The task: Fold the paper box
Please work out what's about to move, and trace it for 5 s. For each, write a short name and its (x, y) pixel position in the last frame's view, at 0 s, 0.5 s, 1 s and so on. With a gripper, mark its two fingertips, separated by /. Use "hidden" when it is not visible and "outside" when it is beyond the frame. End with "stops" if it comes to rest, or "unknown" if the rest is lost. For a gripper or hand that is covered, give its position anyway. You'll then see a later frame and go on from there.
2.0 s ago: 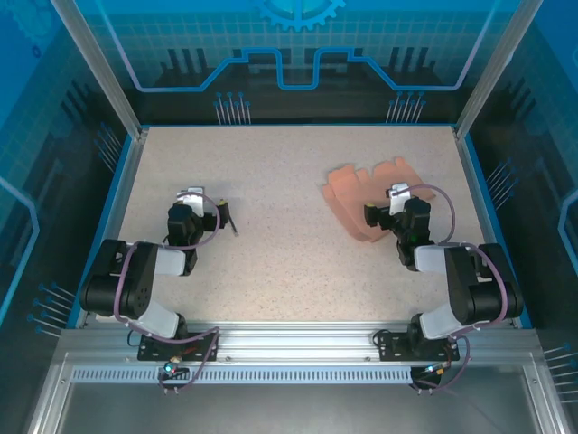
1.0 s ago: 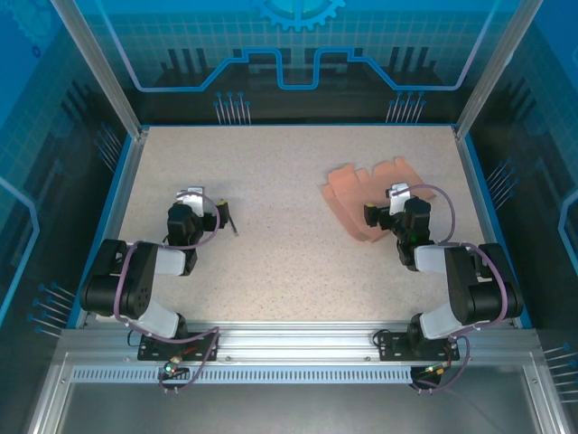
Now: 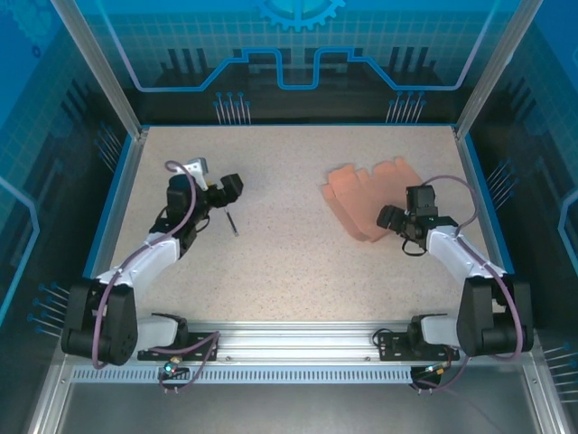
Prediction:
salmon cardboard box blank: (374, 196) (374, 196) (349, 182) (324, 159) (308, 165) (292, 171) (289, 173) (288, 175) (288, 178) stops
robot's left gripper: (211, 184)/(236, 177) (230, 188)/(255, 182) (228, 183)/(253, 178) (249, 144)/(275, 153) (251, 127)/(277, 150) (291, 149)/(298, 185) (293, 147)/(294, 185) (286, 152)/(285, 177) (279, 155)/(278, 171) (279, 159)/(279, 165) (278, 161)/(278, 162)
robot's right gripper: (385, 218)/(411, 229) (379, 230)/(388, 236) (384, 205)/(384, 206) (350, 174)/(351, 174) (336, 166)/(337, 166) (328, 171)/(329, 171) (324, 180)/(324, 180) (324, 183)/(325, 183) (326, 184)/(326, 183) (327, 181)/(328, 179) (327, 169)/(334, 161)

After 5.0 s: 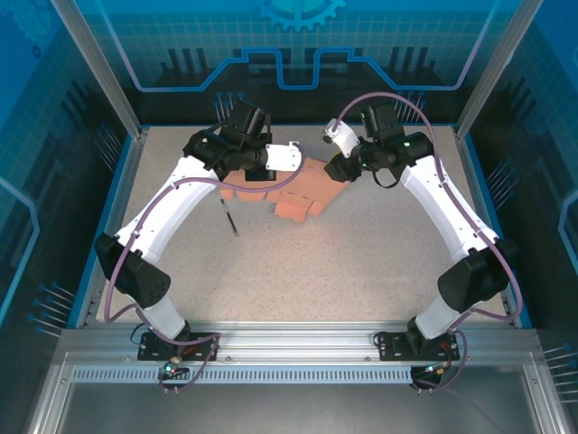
salmon cardboard box blank: (288, 183) (282, 168) (286, 167) (290, 168) (293, 171) (295, 178) (296, 183) (296, 184) (295, 188) (295, 191) (295, 193)
robot's left gripper: (278, 161)/(278, 162) (267, 148)/(267, 149) (257, 152)/(258, 153) (259, 152)/(259, 153) (258, 153)/(262, 158) (256, 146)/(273, 173) (271, 137)/(284, 168) (285, 152)/(288, 160) (286, 160)/(286, 161) (281, 166)/(282, 167) (281, 167)/(281, 167)
robot's right gripper: (327, 169)/(334, 160) (349, 153)/(365, 140) (338, 158)/(349, 145) (336, 153)/(341, 144) (340, 154)/(340, 154) (342, 170)/(342, 170) (339, 177)/(339, 176) (338, 177)/(338, 177) (338, 176)/(341, 170) (338, 172)/(343, 163) (337, 166)/(337, 165)

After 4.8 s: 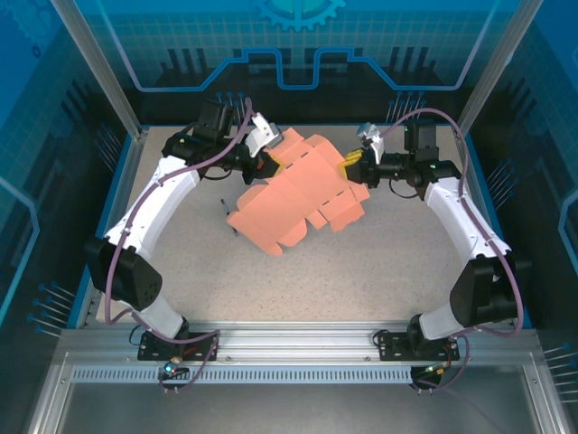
salmon cardboard box blank: (295, 193) (295, 194) (295, 196) (297, 200) (306, 216) (314, 226) (315, 223) (316, 223) (316, 222) (315, 223) (311, 225)
robot's left gripper: (282, 166)/(282, 167) (281, 168)/(281, 169) (280, 170)/(281, 170) (282, 172)/(282, 172) (286, 181)/(289, 183) (272, 183)/(283, 186) (303, 214)/(313, 216) (312, 225)/(319, 225) (315, 226)/(320, 225) stops
robot's right gripper: (339, 167)/(341, 163) (335, 167)/(335, 166) (331, 164)/(331, 164) (333, 167)/(334, 167) (339, 188)/(340, 188) (345, 200)/(345, 200) (346, 196)/(346, 196) (348, 196)/(348, 196) (347, 197)/(348, 196) (345, 197)/(345, 197) (329, 203)/(329, 203)

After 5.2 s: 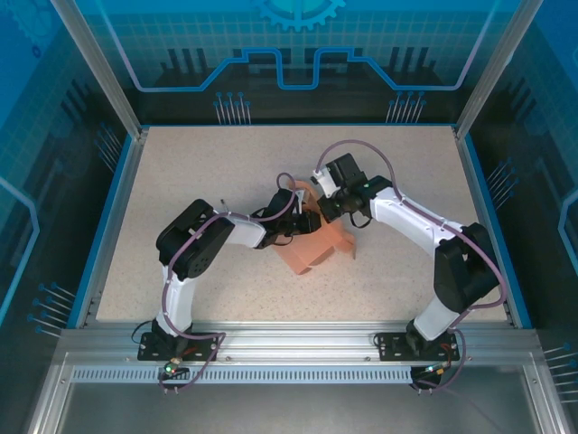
robot's left gripper: (317, 222)/(320, 222) (316, 221)/(320, 221) (312, 220)/(320, 219) (299, 212)/(309, 211) (277, 201)/(287, 199) (278, 204)/(289, 203) (279, 197)/(291, 198) (281, 208)/(294, 210) (281, 202)/(296, 205) (291, 205)/(305, 209) (303, 207)/(316, 212)
robot's right gripper: (324, 206)/(324, 206) (327, 203)/(328, 203) (341, 198)/(341, 197) (344, 195)/(344, 194) (336, 192)/(337, 191) (332, 191)/(333, 190) (331, 195)/(332, 194) (335, 191)/(335, 191) stops

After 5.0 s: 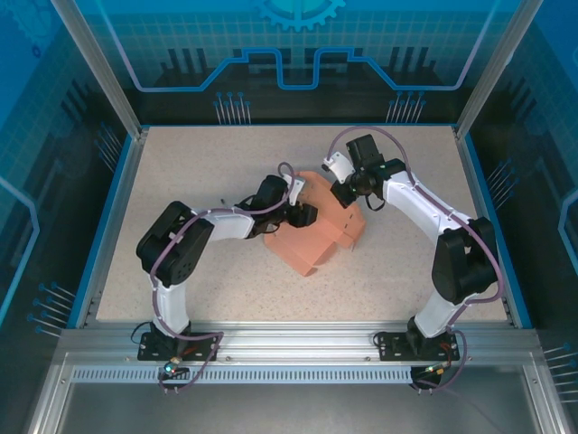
robot's left gripper: (303, 207)/(316, 213) (307, 212)/(319, 218) (294, 196)/(308, 202) (293, 177)/(305, 180) (299, 178)/(310, 180) (301, 178)/(310, 180) (313, 189)/(322, 192) (305, 191)/(314, 194) (272, 191)/(284, 193) (251, 188)/(266, 188) (249, 185)/(264, 183)

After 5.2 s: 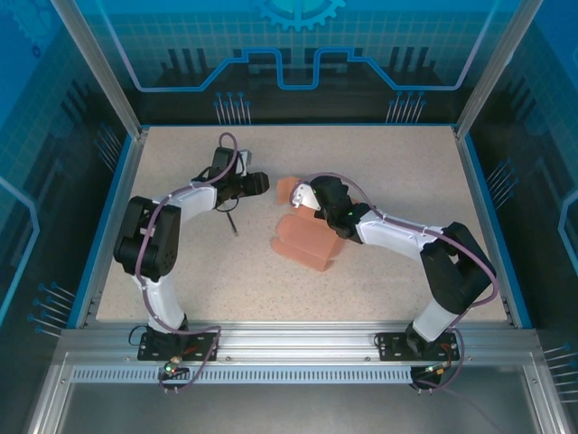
robot's left gripper: (250, 185)/(265, 183) (259, 189)/(273, 187) (273, 194)/(287, 194) (277, 202)/(290, 204) (282, 201)/(294, 204) (287, 202)/(297, 206) (290, 203)/(300, 207) (292, 202)/(301, 208) (292, 204)/(299, 209) (286, 199)/(296, 207) (271, 191)/(279, 194)

